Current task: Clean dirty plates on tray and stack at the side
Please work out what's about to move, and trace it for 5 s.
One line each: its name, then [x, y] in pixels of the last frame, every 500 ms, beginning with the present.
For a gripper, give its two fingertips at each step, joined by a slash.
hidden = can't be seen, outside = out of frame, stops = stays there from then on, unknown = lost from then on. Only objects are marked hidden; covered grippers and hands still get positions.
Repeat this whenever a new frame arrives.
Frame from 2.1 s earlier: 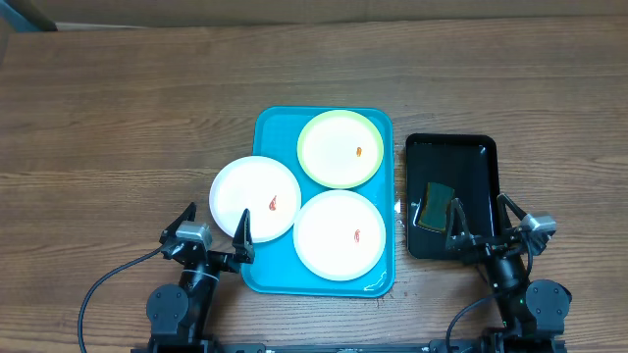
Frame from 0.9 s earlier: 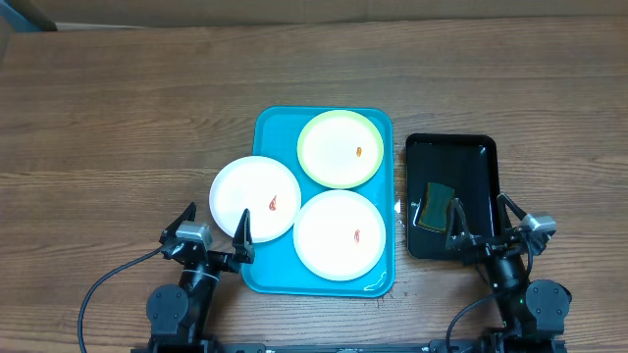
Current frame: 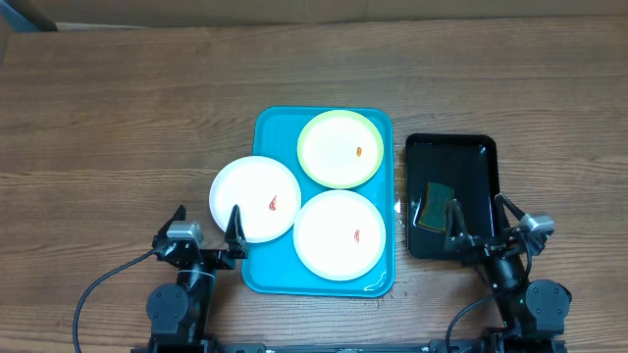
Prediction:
robot's left gripper: [186, 207]/[236, 207] [195, 191]/[246, 206] [192, 177]/[247, 188] [231, 187]/[275, 196] [238, 209]/[280, 209] [245, 206]/[288, 210] [245, 207]/[288, 210] [245, 206]/[288, 209] [252, 203]/[293, 208] [278, 201]/[320, 220] [250, 197]/[303, 208]
robot's right gripper: [449, 206]/[496, 198] [435, 219]/[479, 198] [451, 187]/[497, 177] [427, 189]/[467, 188] [423, 198]/[451, 205] [434, 206]/[434, 206] [436, 201]/[453, 205] [444, 213]/[444, 213] [435, 190]/[456, 194] [450, 207]/[450, 207] [439, 201]/[459, 204]

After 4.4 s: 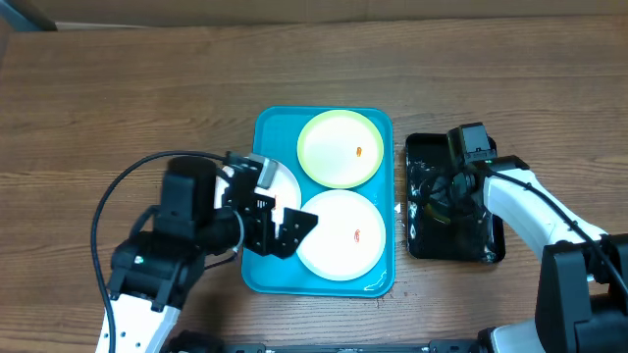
green and yellow sponge: [439, 209] [439, 203] [439, 197] [436, 192] [393, 214] [376, 222] [347, 233] [345, 241] [365, 241] [418, 202] [430, 202]
robot's left gripper: [276, 203]/[315, 219] [252, 196]/[304, 208] [256, 213]/[299, 220] [279, 229]/[299, 231] [286, 240]/[302, 240] [293, 236]/[302, 235] [291, 242]/[291, 242] stops
robot's right gripper: [448, 203]/[449, 203] [441, 199]/[464, 203] [448, 214]/[449, 214] [439, 198]/[439, 198] [399, 221]/[400, 221] [382, 225]/[382, 225] [346, 234]/[346, 234] [350, 240]/[350, 240] [381, 242]/[381, 242] [429, 197]/[429, 197] [439, 198]/[442, 198]

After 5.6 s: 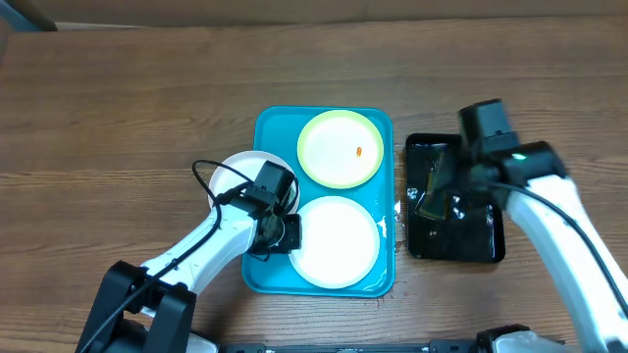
white plate: [334, 242] [354, 206] [427, 137] [446, 138] [442, 135] [441, 143] [441, 141] [411, 142] [285, 156] [140, 177] [119, 193]
robot's left gripper: [289, 245]/[289, 245] [304, 201]/[304, 201] [387, 127]/[387, 127] [419, 115]/[419, 115] [417, 115]/[417, 115] [409, 128]/[409, 128] [411, 124]/[411, 124] [404, 136]/[404, 136] [165, 151]/[165, 151] [91, 206]/[92, 205] [78, 222]/[81, 217]
robot's right gripper: [440, 182]/[462, 185] [499, 177]/[542, 195] [497, 179]/[541, 202] [496, 181]/[541, 205] [496, 181]/[541, 205] [495, 183]/[540, 207] stops

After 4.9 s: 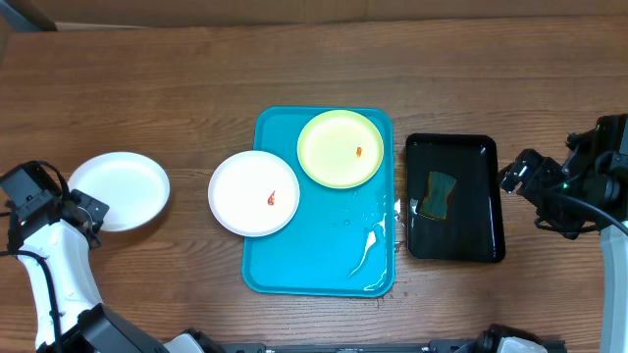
pale pinkish-white plate: [253, 193] [253, 193] [253, 193] [263, 200] [278, 207] [293, 214] [303, 218] stops
green and yellow sponge: [437, 195] [437, 195] [437, 195] [437, 195] [437, 195] [437, 195] [437, 195] [436, 199] [446, 219] [447, 219] [449, 212]
robot's left gripper: [84, 223]/[85, 222] [132, 208]/[150, 189] [203, 190]/[229, 190] [217, 202]/[218, 202] [257, 218]/[257, 218] [252, 216]/[260, 216] [262, 218]/[262, 218] stops
robot's right gripper: [495, 187]/[540, 211] [492, 186]/[537, 209] [442, 197]/[485, 202] [439, 198]/[482, 202] [437, 193]/[477, 199] [433, 206]/[473, 213] [440, 199]/[470, 206] [438, 211]/[439, 212] [434, 200]/[462, 205] [449, 213]/[460, 215] [444, 212]/[457, 214]

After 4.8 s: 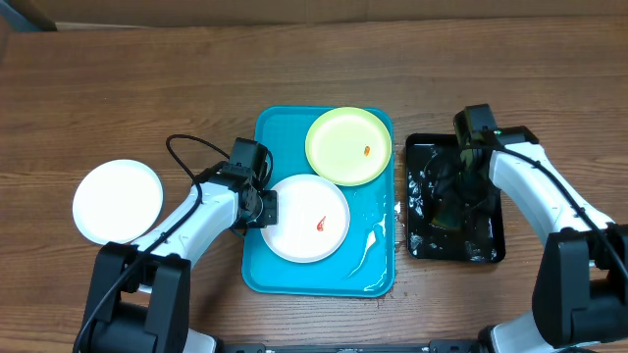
green and yellow sponge: [448, 213] [449, 210] [448, 211] [451, 200] [450, 200] [444, 215] [420, 205] [371, 186] [301, 220] [321, 229] [350, 219]
robot's right gripper: [441, 205]/[469, 209] [452, 224]/[453, 224] [445, 209]/[454, 211] [454, 206]/[454, 206] [454, 193]/[454, 193] [434, 205]/[464, 211] [449, 219]/[449, 219] [364, 196]/[364, 196] [303, 229]/[303, 229] [334, 227]/[334, 227] [364, 224]/[364, 224]

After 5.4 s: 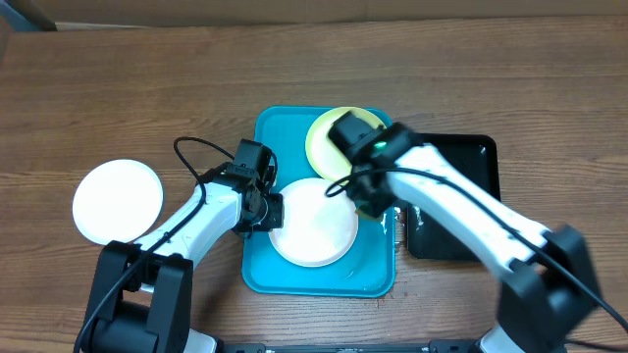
pale pinkish-white plate: [313, 223] [313, 223] [312, 225] [319, 221] [381, 169] [446, 143] [443, 142] [441, 145] [411, 146] [310, 150] [149, 161]
green and yellow sponge: [371, 203] [431, 185] [436, 214] [441, 218] [443, 216] [443, 216] hidden hidden hidden [443, 216] [443, 216]
robot's left gripper: [269, 222]/[270, 222] [269, 222]/[270, 222] [270, 222]/[270, 222] [264, 218]/[265, 218] [344, 143]/[344, 143] [418, 123]/[418, 123] [436, 122]/[436, 122] [435, 122]/[435, 122] [417, 129]/[417, 129] [234, 136]/[235, 136] [75, 226]/[75, 226]
robot's right gripper: [382, 200]/[382, 200] [446, 184]/[447, 184] [438, 217]/[446, 220] [436, 193]/[470, 203] [523, 192]/[546, 230] [530, 199]/[551, 238] stops

